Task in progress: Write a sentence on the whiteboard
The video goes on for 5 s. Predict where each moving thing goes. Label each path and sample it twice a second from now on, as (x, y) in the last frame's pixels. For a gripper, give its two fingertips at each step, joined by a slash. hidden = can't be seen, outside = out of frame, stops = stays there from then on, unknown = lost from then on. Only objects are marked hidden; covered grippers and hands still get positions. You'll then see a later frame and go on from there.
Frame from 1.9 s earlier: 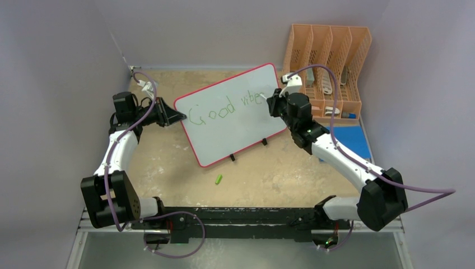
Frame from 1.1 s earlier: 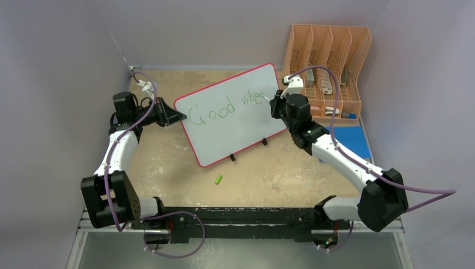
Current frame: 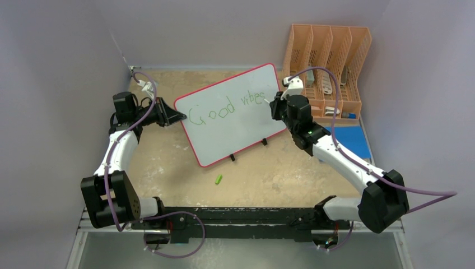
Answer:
white marker pen: (272, 104) (270, 104) (267, 106) (251, 121) (237, 138) (228, 149) (223, 151) stops
robot's right gripper: (271, 102)/(273, 102) (270, 102)/(272, 102) (273, 102)/(274, 102) (250, 119)/(252, 118) (236, 138)/(238, 137) (227, 148)/(228, 147) (221, 151)/(223, 150) stops

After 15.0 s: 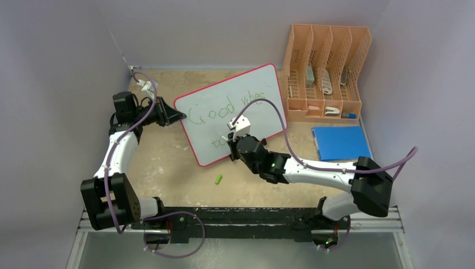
white marker pen: (229, 142) (228, 143) (227, 144) (228, 143) (238, 137) (242, 135) (242, 134) (243, 135) (244, 137) stops
robot's right gripper: (229, 139)/(230, 139) (228, 141)/(229, 140) (227, 142)/(229, 141) (227, 141)/(228, 140) (240, 135)/(242, 134) (242, 133)/(244, 132) (242, 132)/(244, 131) (242, 133)/(244, 132) (245, 136)/(246, 136) stops

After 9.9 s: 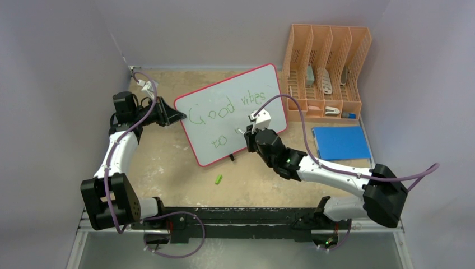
robot's right gripper: (246, 133)/(247, 132) (246, 133)/(248, 133) (246, 135)/(248, 134) (246, 136)/(247, 135) (245, 141)/(247, 140) (246, 143)/(247, 142) (249, 137)/(250, 136) (251, 131)/(252, 131) stops

